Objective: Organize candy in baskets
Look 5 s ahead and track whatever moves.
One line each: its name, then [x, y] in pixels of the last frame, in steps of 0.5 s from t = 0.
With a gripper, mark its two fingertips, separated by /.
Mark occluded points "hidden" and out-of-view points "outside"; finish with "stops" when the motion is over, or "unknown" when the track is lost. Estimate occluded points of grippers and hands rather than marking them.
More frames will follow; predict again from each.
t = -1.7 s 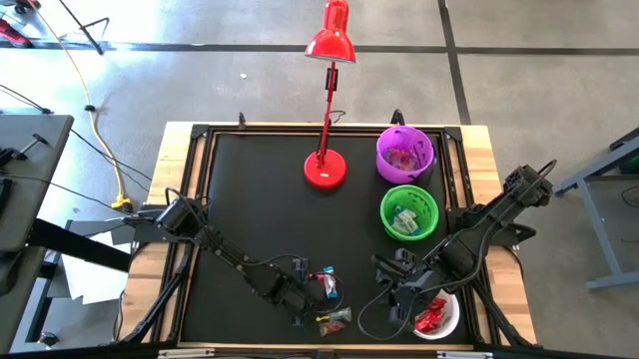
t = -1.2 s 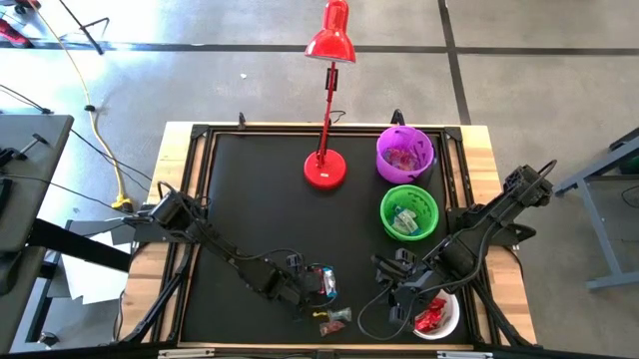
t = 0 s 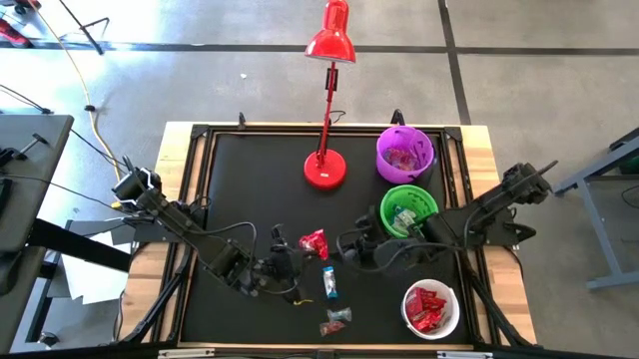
red candy packet: [313, 244] [317, 241] [319, 237] [321, 236] [321, 237] [342, 260] [380, 292] [402, 298] [424, 303] [427, 313] [427, 314]
left gripper: [307, 248]/[310, 252] [311, 247]/[315, 251] [314, 244]/[318, 248] [314, 242]/[320, 247] [306, 241]/[322, 253] [295, 250]/[316, 264] [292, 257]/[315, 270] [292, 253]/[315, 265] [292, 250]/[315, 259] [285, 247]/[309, 253] [274, 247]/[296, 256]
right gripper: [332, 256]/[335, 239] [324, 246]/[328, 231] [324, 239]/[326, 232] [326, 237]/[326, 233] [326, 238]/[327, 234] [345, 261]/[346, 256] [380, 293]/[380, 287] [400, 298]/[400, 292] [420, 303]/[421, 296] [415, 306]/[418, 289] [353, 295]/[357, 276]

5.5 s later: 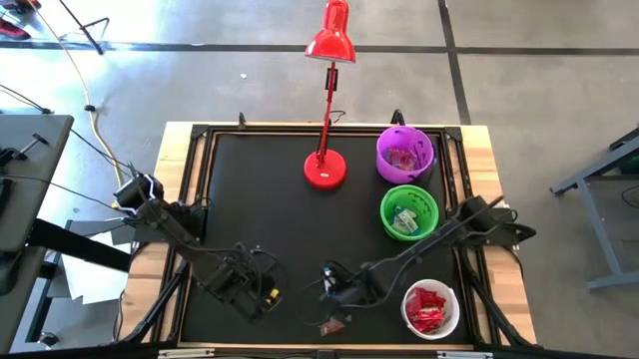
blue and white candy bar: [329, 282] hidden hidden hidden [340, 246] [364, 227] [388, 208] [399, 205] [403, 212] [405, 219] [405, 219]
left gripper: [254, 250]/[276, 262] [233, 240]/[254, 252] [215, 227]/[236, 239] [208, 212]/[228, 223] [209, 200]/[228, 210] [213, 192]/[232, 201] [218, 185]/[236, 193] [220, 182]/[238, 190] [221, 182]/[239, 190] [221, 183]/[239, 192] [216, 188]/[234, 198]
right gripper: [321, 294]/[327, 273] [323, 291]/[330, 275] [326, 284]/[333, 280] [326, 274]/[334, 269] [336, 251]/[344, 246] [360, 232]/[368, 227] [384, 214]/[392, 209] [389, 215]/[397, 207] [383, 228]/[389, 216] [374, 244]/[379, 229] [358, 270]/[364, 255]

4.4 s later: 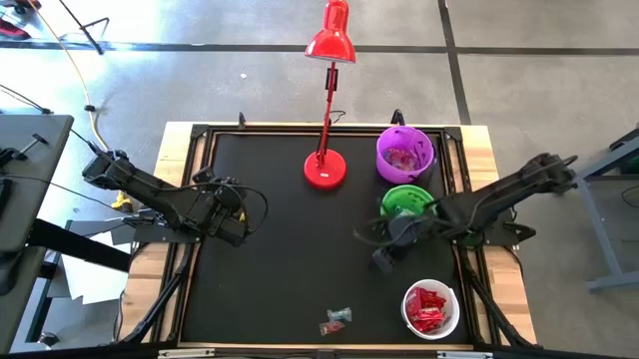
left gripper: [222, 182]/[240, 190] [217, 187]/[235, 197] [212, 192]/[230, 203] [207, 197]/[225, 209] [205, 202]/[223, 214] [203, 207]/[222, 219] stops
right gripper: [377, 239]/[382, 223] [361, 265]/[367, 250] [345, 291]/[352, 277] [329, 316]/[337, 303] [332, 321]/[340, 308] [333, 321]/[340, 309] [335, 319]/[339, 311] [335, 318]/[339, 312] [335, 316]/[339, 310] [333, 309]/[337, 303] [330, 286]/[334, 280]

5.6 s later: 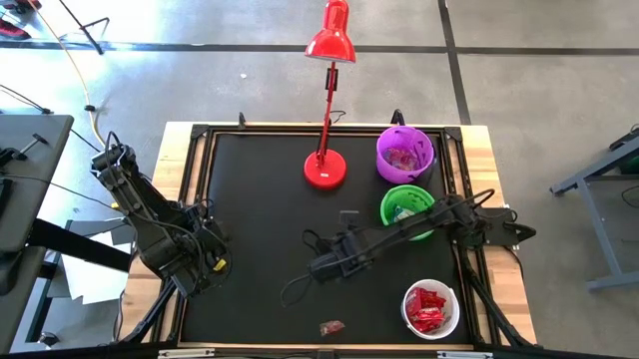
left gripper: [204, 211]/[224, 222] [228, 207]/[240, 219] [240, 181]/[250, 190] [238, 161]/[247, 170] [239, 144]/[248, 152] [240, 127]/[250, 136] [245, 127]/[255, 136] [267, 152]/[276, 163] [280, 184]/[284, 197] [278, 216]/[277, 229] [273, 230]/[271, 244]
right gripper: [327, 263]/[332, 257] [346, 246]/[350, 240] [375, 216]/[379, 210] [392, 181]/[395, 175] [395, 169]/[395, 161] [394, 163]/[392, 151] [385, 176]/[383, 163] [373, 212]/[374, 197] [356, 259]/[360, 244] [336, 311]/[341, 295] [328, 330]/[335, 315]

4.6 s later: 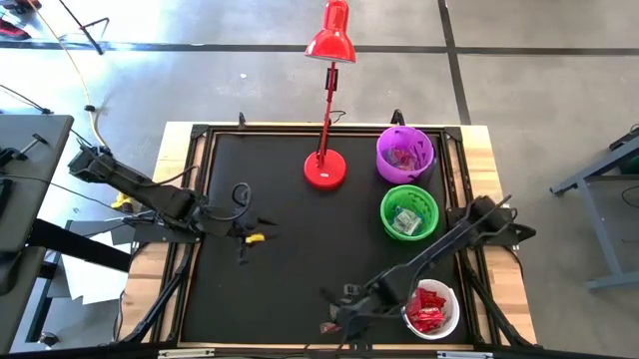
reddish-brown wrapped candy: [332, 327] [332, 327] hidden hidden hidden hidden hidden hidden [344, 200] [359, 167] [378, 142]
left gripper: [278, 224]/[276, 237] [271, 232]/[269, 247] [272, 236]/[271, 250] [273, 237]/[272, 250] [273, 238]/[271, 250] [273, 238]/[271, 250] [273, 238]/[271, 250] [271, 228]/[271, 241] [268, 208]/[271, 219] [261, 190]/[265, 201] [256, 180]/[262, 191]
right gripper: [330, 325]/[336, 309] [328, 332]/[335, 318] [328, 332]/[334, 320] [330, 330]/[333, 324] [330, 326]/[333, 320] [328, 311]/[331, 305] [331, 286]/[334, 281] [343, 260]/[346, 254] [349, 218]/[351, 213] [364, 170]/[365, 165] [382, 145]/[383, 141]

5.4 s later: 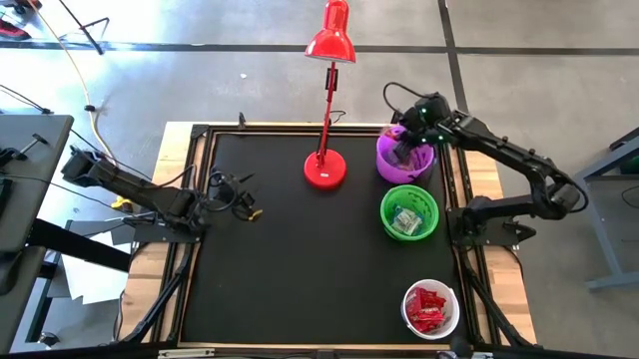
reddish-brown wrapped candy: [391, 133] [396, 155] hidden hidden hidden hidden hidden [397, 157] stops
left gripper: [254, 174]/[261, 184] [258, 172]/[264, 183] [268, 187]/[274, 198] stops
right gripper: [393, 137]/[395, 132] [390, 146]/[392, 128] [370, 194]/[372, 182] [350, 211]/[349, 201] [339, 202]/[339, 192] [339, 182]/[342, 172] [339, 177]/[343, 168] [359, 190]/[360, 180] [373, 194]/[375, 183] [386, 195]/[388, 184] [398, 195]/[401, 184]

